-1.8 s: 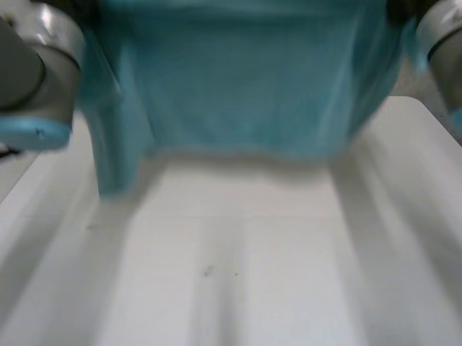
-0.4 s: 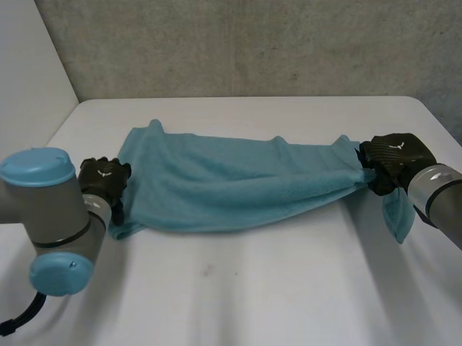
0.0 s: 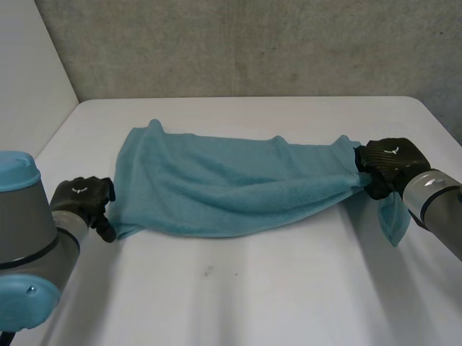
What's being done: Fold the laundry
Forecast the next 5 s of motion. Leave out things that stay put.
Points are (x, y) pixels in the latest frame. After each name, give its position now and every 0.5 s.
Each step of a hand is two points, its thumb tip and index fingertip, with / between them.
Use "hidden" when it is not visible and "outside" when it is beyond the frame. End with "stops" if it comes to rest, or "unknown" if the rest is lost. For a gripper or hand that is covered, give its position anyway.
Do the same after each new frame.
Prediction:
teal towel: (238, 182) (238, 183) (242, 175) (249, 208) (254, 74) (255, 124) (256, 174) (255, 182) (258, 200) (263, 190) (263, 181)
left robot hand: (110, 238)/(112, 196) (118, 237)/(123, 207) (97, 196)/(101, 186) (69, 225)/(83, 198) (66, 18)/(69, 1) (84, 95)/(89, 71) (102, 173)/(109, 141) (105, 197)/(114, 163) (79, 239)/(98, 205) (105, 197)/(121, 170) (126, 141)/(138, 102)
right robot hand: (368, 190)/(359, 169) (366, 193)/(357, 172) (367, 190)/(359, 169) (410, 256)/(385, 226) (423, 23)/(419, 4) (410, 115)/(406, 89) (397, 208)/(392, 174) (405, 213)/(401, 190) (448, 227)/(437, 204) (432, 192)/(421, 167) (414, 153)/(407, 113)

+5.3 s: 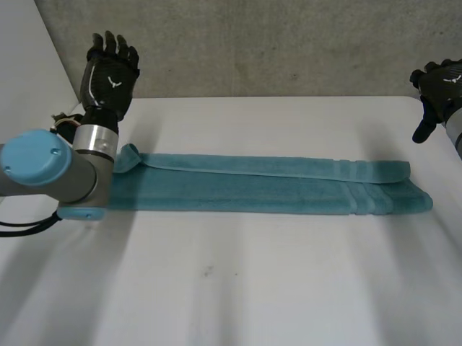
teal towel: (258, 184) (258, 182) (258, 181) (256, 180) (256, 180) (254, 180) (254, 180) (254, 180) (251, 185) (250, 188) (251, 189)
left robot hand: (121, 114)/(134, 49) (118, 147)/(132, 95) (115, 181)/(131, 141) (102, 175)/(117, 126) (124, 177)/(134, 151) (103, 183)/(115, 136) (106, 179)/(122, 124) (117, 191)/(136, 132) (105, 183)/(121, 119) (111, 181)/(126, 116) (144, 189)/(162, 125)
right robot hand: (418, 139)/(414, 76) (405, 168)/(397, 116) (392, 196)/(380, 155) (396, 190)/(387, 145) (403, 210)/(388, 161) (402, 211)/(387, 162) (403, 215)/(388, 171) (393, 202)/(383, 182) (311, 161)/(293, 135) (272, 147)/(252, 119) (298, 175)/(284, 151)

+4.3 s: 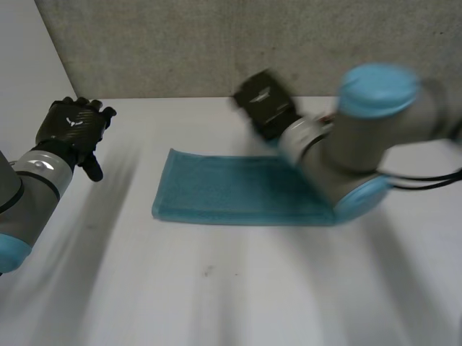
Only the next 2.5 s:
teal towel: (249, 187) (250, 188) (252, 189) (253, 192) (225, 192) (230, 198)
left robot hand: (97, 177)/(111, 112) (131, 186)/(148, 122) (164, 194)/(184, 131) (183, 200)/(205, 136) (134, 181)/(145, 110) (190, 199)/(201, 135)
right robot hand: (261, 136)/(240, 107) (288, 164)/(271, 138) (314, 192)/(303, 169) (334, 198)/(327, 177) (204, 224)/(174, 191) (251, 210)/(229, 162)

